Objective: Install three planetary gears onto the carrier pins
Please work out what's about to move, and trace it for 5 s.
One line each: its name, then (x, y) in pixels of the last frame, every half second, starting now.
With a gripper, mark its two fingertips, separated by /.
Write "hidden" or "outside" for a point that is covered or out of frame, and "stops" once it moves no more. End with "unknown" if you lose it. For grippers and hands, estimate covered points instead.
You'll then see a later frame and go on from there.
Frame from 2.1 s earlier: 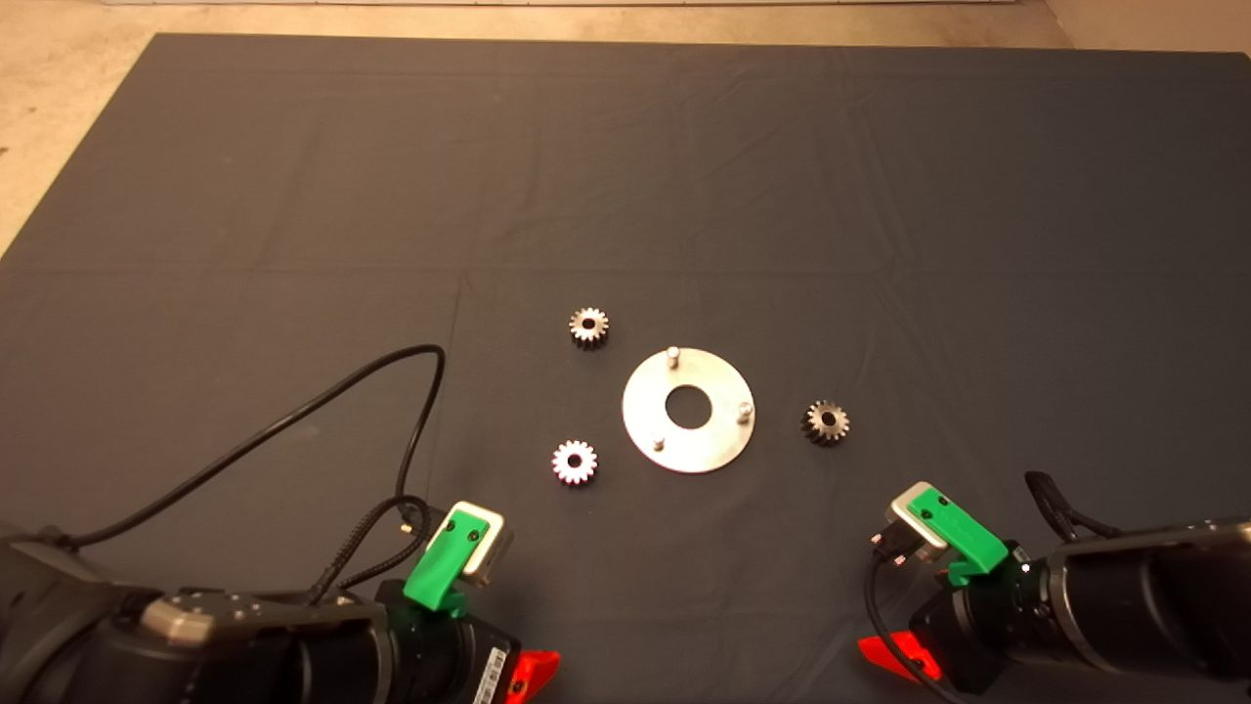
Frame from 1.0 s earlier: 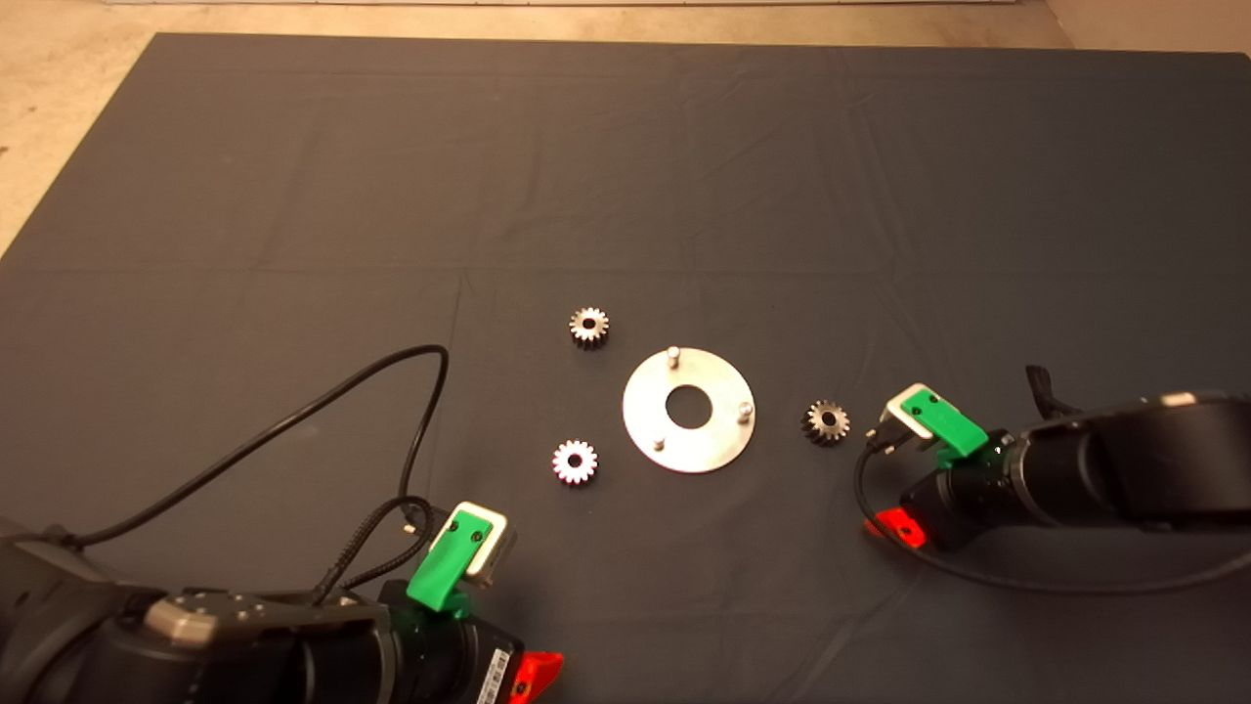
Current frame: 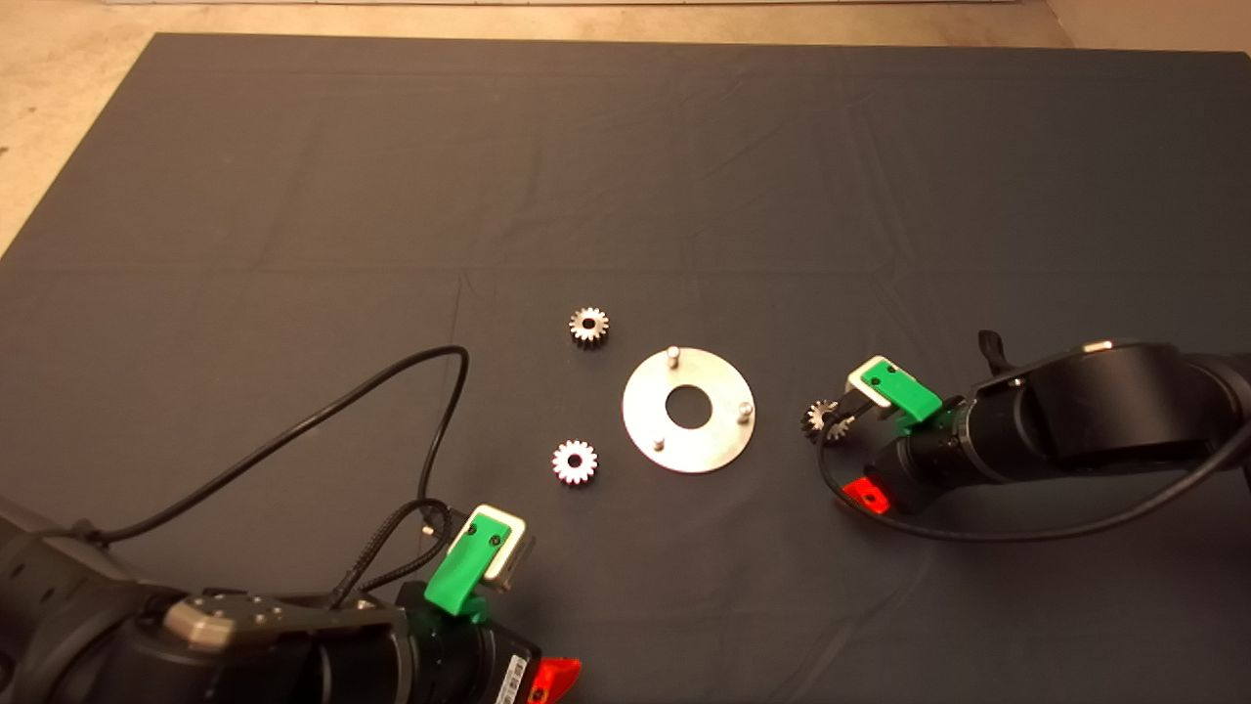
robot's right gripper: (843, 491)/(907, 442) (832, 454)/(899, 410) (805, 454)/(870, 418) (789, 446)/(853, 411) (792, 431)/(852, 400) (796, 430)/(847, 403) (800, 430)/(843, 407) (804, 432)/(840, 413) (809, 431)/(837, 416) (810, 431)/(836, 417) (798, 438)/(823, 424)

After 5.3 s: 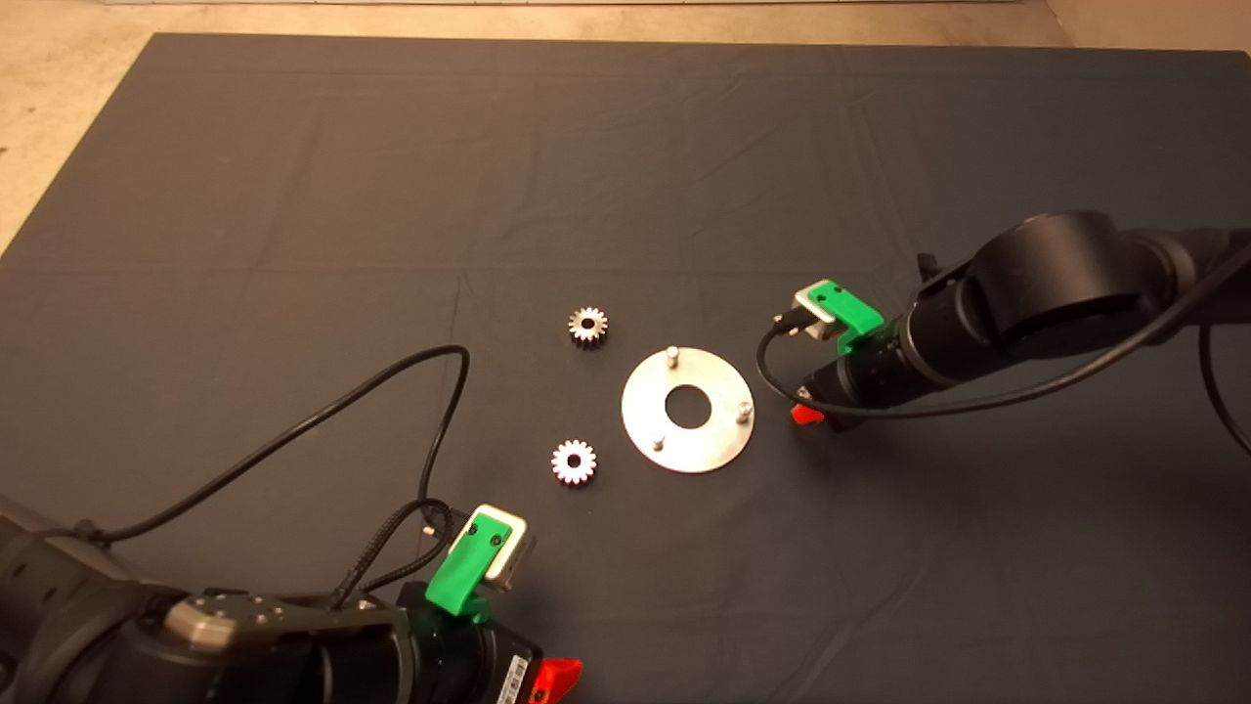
robot's right gripper: (801, 414)/(826, 400) (759, 406)/(784, 392) (749, 409)/(774, 394) (745, 400)/(771, 387) (734, 413)/(758, 400) (735, 420)/(760, 408) (736, 419)/(760, 405) (736, 418)/(760, 405) (736, 412)/(759, 399) (741, 412)/(765, 398) (744, 403)/(768, 389)

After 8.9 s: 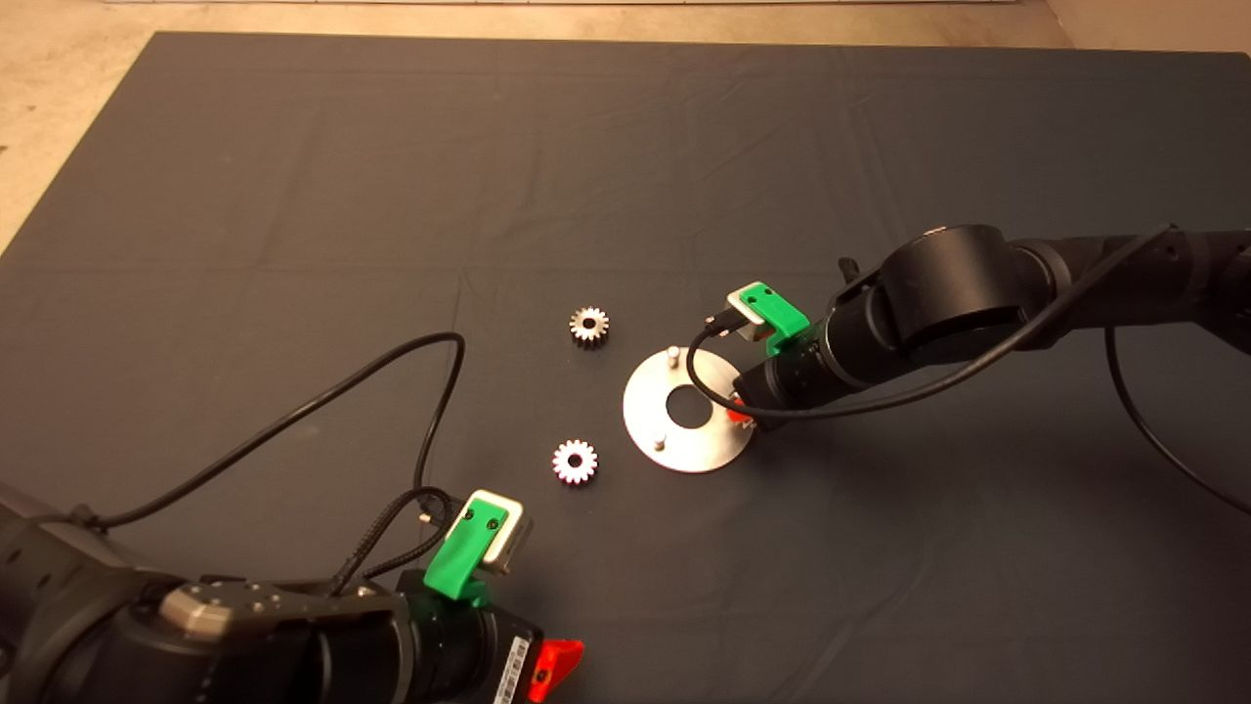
robot's left gripper: (484, 609)/(569, 647) (484, 609)/(569, 647) (484, 609)/(570, 647) (483, 609)/(569, 647) (481, 600)/(567, 637) (481, 557)/(566, 598) (478, 550)/(561, 594) (502, 533)/(583, 576) (511, 516)/(589, 560) (509, 478)/(584, 521) (518, 441)/(589, 479)
robot's right gripper: (734, 408)/(760, 394) (731, 407)/(762, 390) (727, 407)/(766, 386) (738, 427)/(783, 400) (914, 551)/(957, 509) (1044, 646)/(1092, 605) outside outside/(992, 702) (951, 693)/(986, 638) stops

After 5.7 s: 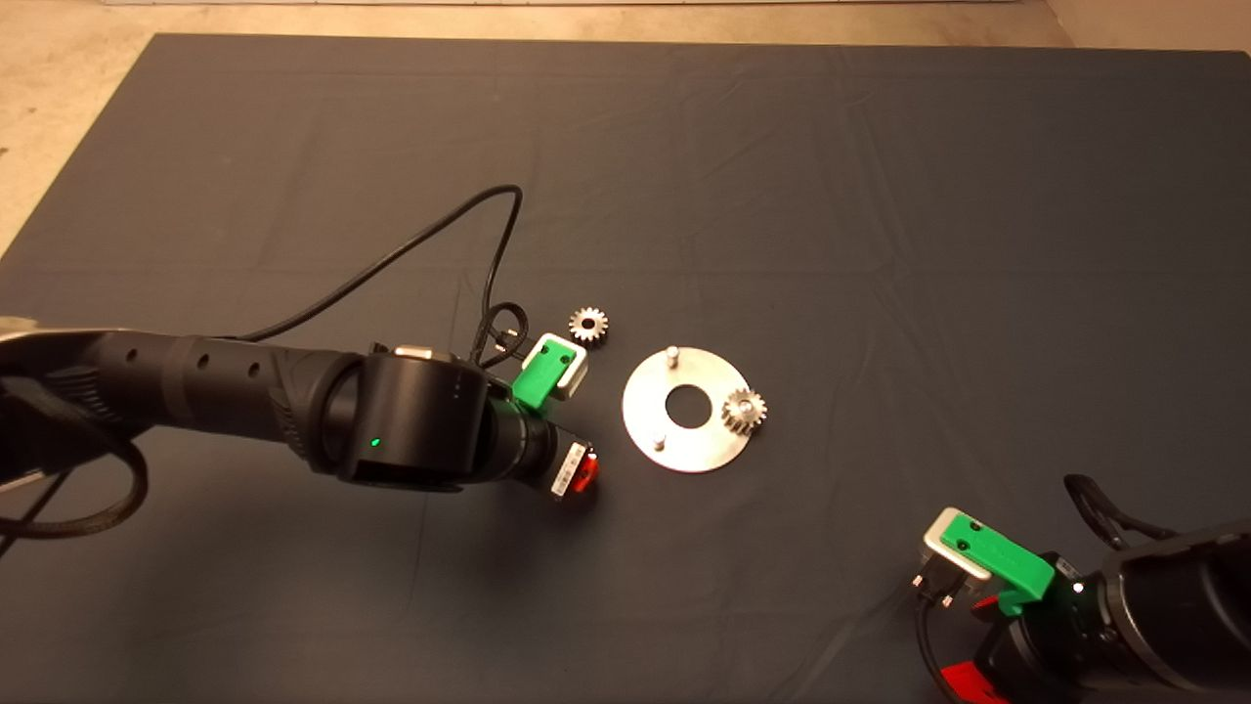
robot's left gripper: (516, 432)/(588, 466) (522, 435)/(596, 463) (547, 443)/(623, 468) (556, 448)/(633, 478) (558, 453)/(636, 488) (562, 439)/(638, 477) (563, 446)/(637, 486) (558, 447)/(628, 491) (548, 436)/(615, 479) (544, 435)/(608, 475) (544, 440)/(603, 478)
robot's right gripper: (942, 677)/(977, 621) (940, 661)/(976, 606) (940, 658)/(976, 603) (939, 646)/(975, 592) (938, 632)/(974, 579) (938, 623)/(975, 570) (946, 616)/(984, 564) (948, 614)/(987, 563) (950, 608)/(989, 557) (950, 603)/(990, 552) (958, 597)/(999, 547)

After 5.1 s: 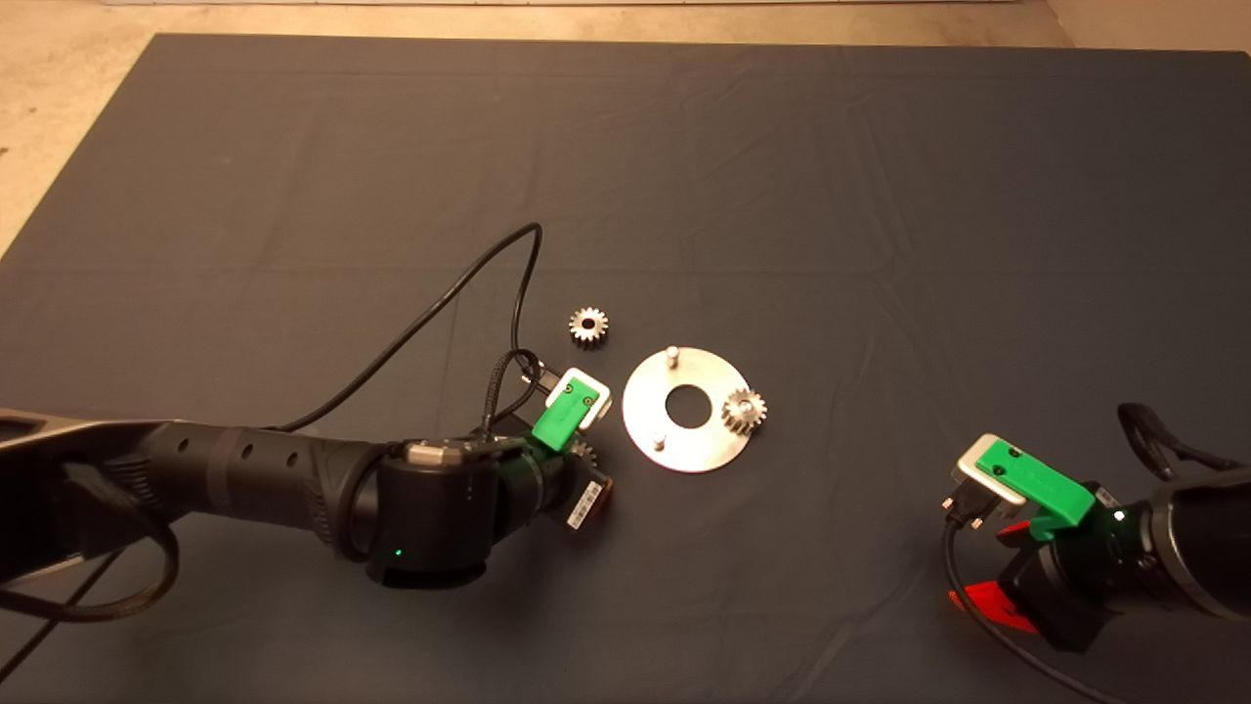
small metal gear: (575, 463) (575, 463) (575, 463) (573, 463) (571, 462) (571, 462) (581, 460) (621, 451) (646, 449) (656, 438) (657, 428)
robot's left gripper: (544, 440)/(603, 477) (550, 444)/(598, 475) (554, 447)/(594, 473) (560, 452)/(592, 473) (558, 455)/(585, 471) (559, 459)/(583, 473) (570, 459)/(591, 472) (622, 449)/(643, 460) (651, 453)/(672, 465) (640, 435)/(659, 445) (650, 427)/(669, 437)
robot's right gripper: (960, 595)/(1001, 546) (966, 592)/(1009, 544) (966, 592)/(1009, 544) (966, 591)/(1009, 543) (967, 586)/(1010, 538) (968, 581)/(1011, 533) (968, 581)/(1011, 533) (968, 573)/(1011, 526) (967, 573)/(1011, 525) (974, 565)/(1018, 517) (978, 568)/(1022, 521)

